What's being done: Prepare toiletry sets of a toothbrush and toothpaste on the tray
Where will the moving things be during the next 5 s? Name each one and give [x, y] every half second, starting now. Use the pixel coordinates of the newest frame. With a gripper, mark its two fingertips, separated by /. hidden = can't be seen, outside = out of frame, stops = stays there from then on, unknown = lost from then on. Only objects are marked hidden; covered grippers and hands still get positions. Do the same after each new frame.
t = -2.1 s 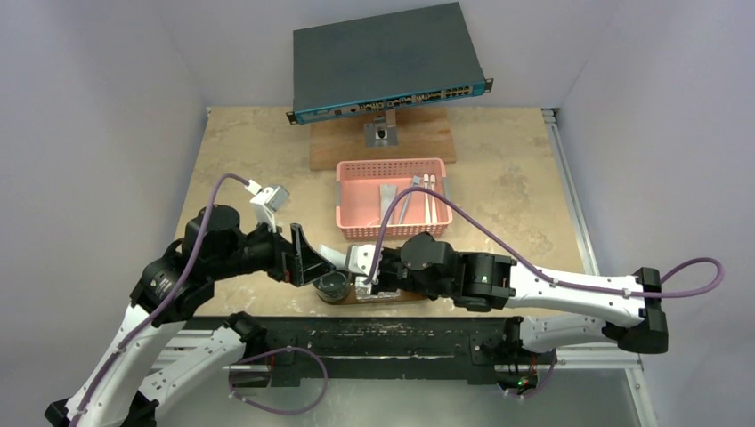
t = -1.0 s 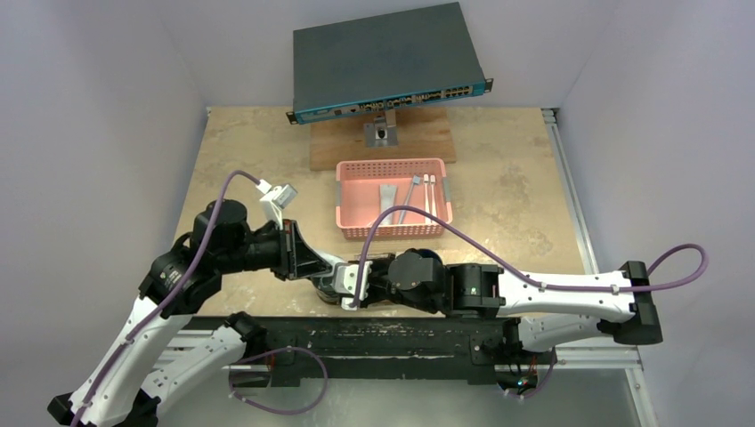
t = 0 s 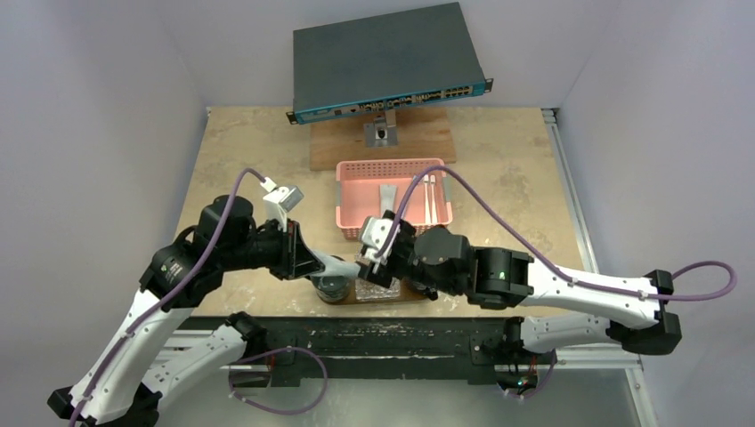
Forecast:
white toothpaste tube with black cap: [339, 267] [347, 262] [352, 258] [358, 255] [363, 251] [365, 252] [367, 254] [368, 256] stops
robot's left gripper: [323, 265]/[324, 265] [326, 257]/[328, 258] [341, 250]/[342, 252] [356, 250]/[357, 252] [358, 250]/[359, 251] [361, 250]/[363, 252] [363, 252]/[364, 253] stops
robot's right gripper: [358, 258]/[372, 226] [376, 227]/[399, 203] [401, 224]/[426, 210] [405, 234]/[430, 221] [406, 236]/[431, 223] [406, 238]/[431, 224] [407, 240]/[431, 226] [406, 240]/[431, 227] [406, 241]/[431, 228] [408, 245]/[434, 232] [409, 244]/[436, 234]

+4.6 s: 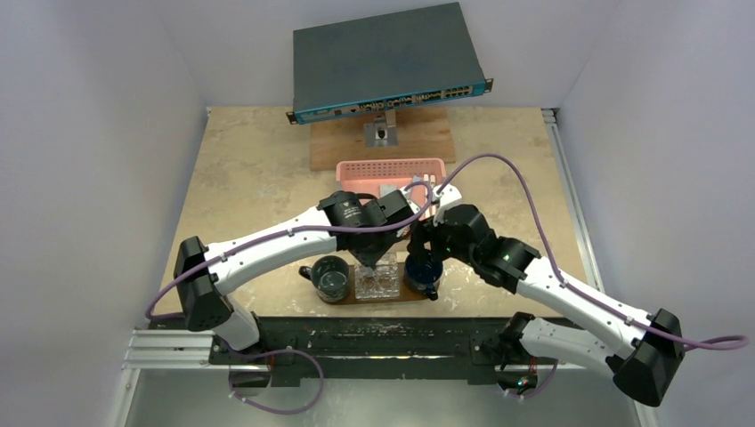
white toothpaste tube with red cap: [388, 205] [388, 205] [388, 205] hidden [388, 205] [388, 205] [388, 205] [388, 205] [387, 205] [387, 191] [396, 177]
robot's left gripper: [367, 258]/[368, 259] [366, 256]/[368, 258] [361, 252]/[371, 262] [356, 238]/[373, 253] [349, 228]/[371, 246] [328, 224]/[357, 247] [317, 229]/[350, 253] [318, 230]/[350, 254] [317, 228]/[350, 251] [319, 227]/[351, 250] [329, 219]/[362, 240]
robot's right gripper: [409, 246]/[435, 234] [409, 244]/[437, 234] [410, 243]/[438, 233] [405, 222]/[435, 214] [394, 211]/[422, 204] [380, 209]/[406, 201] [373, 213]/[397, 208] [374, 210]/[394, 207] [382, 208]/[387, 207] [382, 188]/[387, 188] [394, 176]/[399, 176]

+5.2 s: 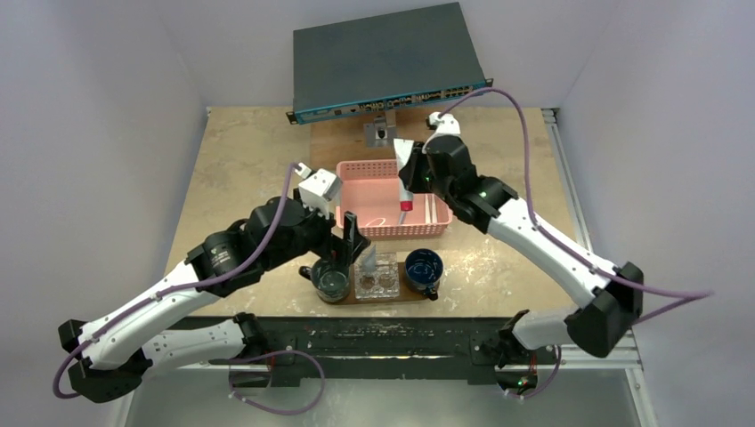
white toothpaste tube with red cap: [405, 175] [393, 183] [373, 193] [369, 195] [371, 194] [370, 198] [365, 212] [361, 236] [366, 266] [364, 275] [361, 278]
robot's left gripper: [335, 221]/[368, 240] [349, 218]/[380, 230] [356, 218]/[385, 227] [363, 219]/[381, 225] [369, 219]/[382, 223] [373, 223]/[381, 225] [364, 236]/[372, 239] [354, 261]/[359, 266] [353, 292]/[353, 300] [345, 304]/[344, 313] [342, 305]/[341, 315]
robot's right gripper: [401, 172]/[406, 172] [389, 183]/[393, 182] [366, 193]/[369, 193] [364, 193]/[367, 193] [365, 191]/[368, 191] [361, 190]/[374, 190] [372, 185]/[393, 180] [387, 197]/[404, 179] [392, 242]/[395, 211] [392, 260]/[385, 230] [382, 270]/[375, 246]

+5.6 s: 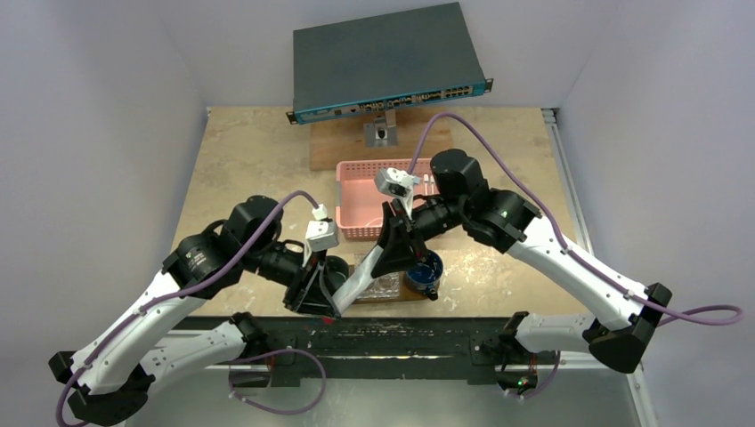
white toothpaste tube with red cap: [356, 282] [356, 282] [354, 281] [352, 280] [359, 280] [375, 272] [395, 260] [394, 252] [387, 250] [384, 252] [383, 256]
robot's left gripper: [341, 304]/[341, 314] [342, 298]/[341, 314] [351, 282]/[352, 304] [359, 282]/[359, 289] [351, 266]/[356, 288] [327, 244]/[345, 274] [302, 232]/[329, 260] [286, 233]/[318, 256] [283, 239]/[315, 260] stops
robot's right gripper: [371, 273]/[369, 266] [369, 270]/[369, 269] [367, 270]/[367, 269] [366, 267]/[366, 267] [369, 271]/[369, 271] [389, 268]/[389, 268] [401, 252]/[402, 252] [396, 245]/[397, 245] [389, 241]/[390, 241] [387, 243]/[387, 243] [386, 248]/[387, 248]

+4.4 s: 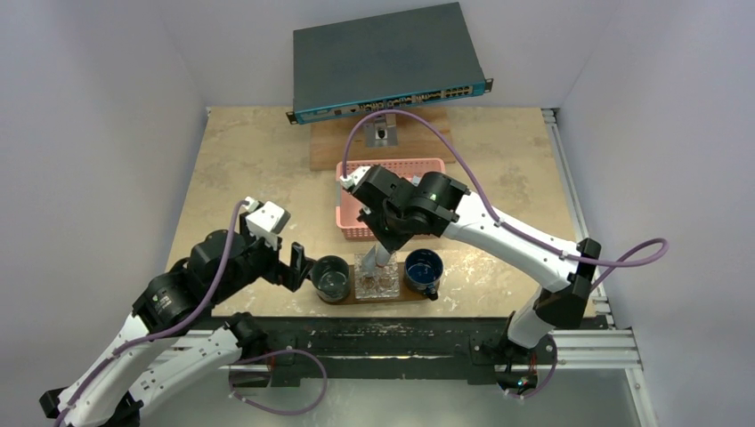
robot's right gripper: [387, 242]/[387, 242] [386, 247]/[387, 247] [386, 251]/[387, 251] [385, 254]/[385, 254] [381, 257]/[386, 252] [379, 247]/[390, 237] [390, 220]/[406, 209] [399, 196]/[421, 190] [398, 195]/[416, 194] stops

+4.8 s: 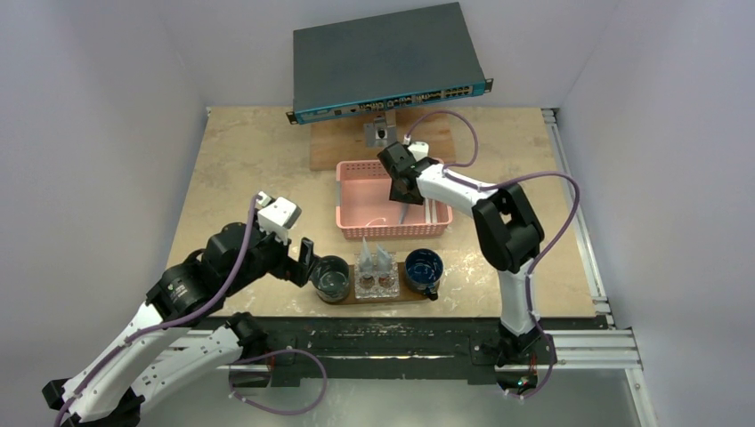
blue-grey toothbrush: [408, 201] [408, 201] [407, 201] [411, 199] [418, 196] [424, 195] [421, 201] [397, 236] [381, 254] [366, 261] [360, 264]
robot's left gripper: [287, 238]/[320, 257] [288, 237]/[321, 257] [289, 237]/[321, 257] [289, 237]/[322, 257] [289, 237]/[322, 257] [298, 234]/[330, 255] [305, 223]/[336, 243] [312, 221]/[339, 239] [326, 232]/[349, 243] [325, 244]/[344, 255] [324, 246]/[337, 254]
robot's right gripper: [402, 197]/[416, 199] [403, 193]/[414, 195] [408, 193]/[409, 193] [414, 193]/[415, 193] [422, 176]/[423, 176] [433, 168]/[433, 168] [418, 185]/[418, 185] [391, 227]/[391, 227] [370, 251]/[370, 251] [351, 254]/[352, 254] [341, 259]/[342, 258]

